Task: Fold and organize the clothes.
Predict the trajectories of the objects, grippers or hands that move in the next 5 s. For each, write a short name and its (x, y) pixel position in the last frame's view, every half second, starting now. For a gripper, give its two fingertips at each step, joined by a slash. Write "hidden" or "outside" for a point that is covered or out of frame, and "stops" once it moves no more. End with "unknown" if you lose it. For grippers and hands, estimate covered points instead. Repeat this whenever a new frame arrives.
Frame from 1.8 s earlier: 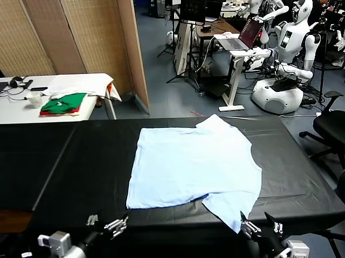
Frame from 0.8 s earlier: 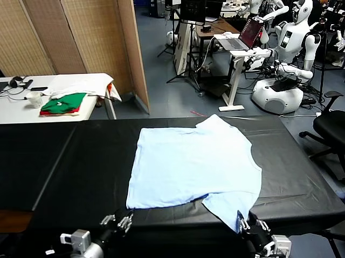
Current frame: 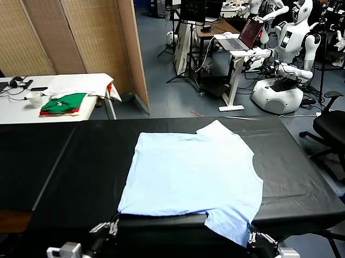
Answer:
light blue T-shirt: (195, 177) (192, 175) (193, 162) (194, 161) (194, 160) (195, 159) (195, 159) (195, 161) (190, 172) (185, 180) (183, 182)
robot's left gripper: (121, 214)/(123, 214) (121, 199)/(123, 199) (126, 176)/(128, 176) (133, 168)/(135, 168) (132, 164)/(137, 165) (122, 180)/(142, 182) (129, 187)/(145, 190) (130, 189)/(132, 189) (115, 207)/(117, 208) (106, 216)/(108, 217) (96, 213)/(110, 216)
robot's right gripper: (246, 223)/(244, 223) (243, 186)/(241, 186) (244, 165)/(242, 165) (239, 164)/(238, 164) (254, 174)/(237, 174) (258, 186)/(237, 185) (254, 184)/(241, 184) (249, 191)/(247, 192) (248, 202)/(246, 202) (246, 206)/(244, 206) (256, 192)/(233, 195)

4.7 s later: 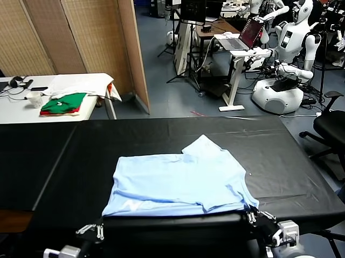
light blue T-shirt: (184, 182) (183, 183) (183, 183) (182, 184) (182, 184) (182, 184) (181, 183) (180, 183) (179, 188) (178, 193) (177, 195)
robot's left gripper: (105, 217)/(107, 217) (85, 206)/(110, 211) (96, 172)/(117, 171) (103, 158)/(121, 157) (113, 157)/(130, 157) (114, 157)/(132, 156) (122, 157)/(126, 157) (116, 154)/(118, 154) (113, 164)/(115, 165) (112, 183)/(114, 183) (107, 190)/(113, 192)
robot's right gripper: (250, 207)/(239, 208) (256, 179)/(234, 181) (246, 151)/(226, 153) (228, 142)/(210, 145) (224, 135)/(207, 138) (220, 140)/(204, 144) (212, 137)/(211, 137) (224, 140)/(222, 140) (236, 157)/(234, 158) (235, 183)/(233, 183) (238, 180)/(230, 182)

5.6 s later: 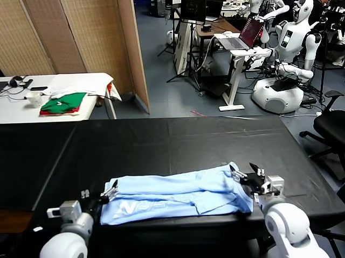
light blue T-shirt: (177, 195) (177, 195) (176, 193) (174, 189) (174, 189) (174, 189) (175, 189) (174, 188) (163, 187) (158, 186) (168, 185)
robot's left gripper: (99, 184)/(120, 182) (103, 185)/(124, 182) (112, 180)/(118, 180) (114, 170)/(116, 170) (97, 177)/(118, 176) (100, 185)/(120, 183) (107, 190)/(124, 188) (111, 187)/(113, 187) (79, 176)/(82, 177) (130, 175)/(132, 175) (173, 171)/(175, 171)
robot's right gripper: (246, 161)/(226, 162) (241, 163)/(222, 164) (235, 161)/(233, 161) (233, 161)/(229, 161) (247, 165)/(227, 166) (247, 167)/(226, 167) (245, 167)/(224, 168) (246, 167)/(225, 168) (245, 171)/(224, 171) (251, 179)/(229, 179) (251, 183)/(229, 183)

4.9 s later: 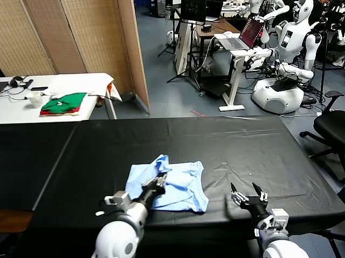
light blue T-shirt: (168, 185) (170, 186) (172, 187) (172, 187) (173, 187) (174, 187) (176, 187) (176, 187) (168, 187) (126, 184) (71, 172)
robot's left gripper: (166, 172)/(168, 172) (188, 172)/(190, 172) (191, 177)/(193, 177) (193, 183)/(205, 180) (152, 170)/(171, 169) (129, 175)/(149, 173) (137, 182)/(155, 179) (142, 184)/(155, 180) (146, 182)/(148, 182) (101, 176)/(104, 176) (55, 153)/(59, 154)
robot's right gripper: (251, 183)/(229, 183) (250, 182)/(228, 182) (245, 182)/(224, 182) (240, 177)/(219, 178) (215, 169)/(195, 175) (217, 172)/(197, 178) (226, 164)/(205, 167) (231, 162)/(210, 165) (234, 163)/(213, 165) (232, 165)/(211, 167) (232, 168)/(211, 170)

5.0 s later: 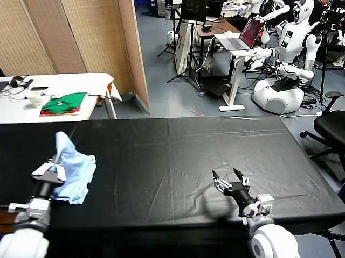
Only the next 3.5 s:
light blue T-shirt: (71, 172) (117, 180) (136, 182) (143, 184) (153, 184) (174, 183) stops
robot's left gripper: (55, 153)/(59, 154) (135, 170)/(137, 170) (167, 172)/(171, 172) (138, 165)/(159, 166) (124, 169)/(146, 169) (113, 173)/(135, 172) (105, 187)/(128, 186) (98, 206)/(123, 204)
robot's right gripper: (232, 168)/(211, 170) (233, 171)/(212, 172) (213, 177)/(194, 178) (186, 182)/(169, 185) (180, 186)/(175, 187) (207, 183)/(204, 183) (232, 175)/(211, 181) (250, 186)/(225, 190)

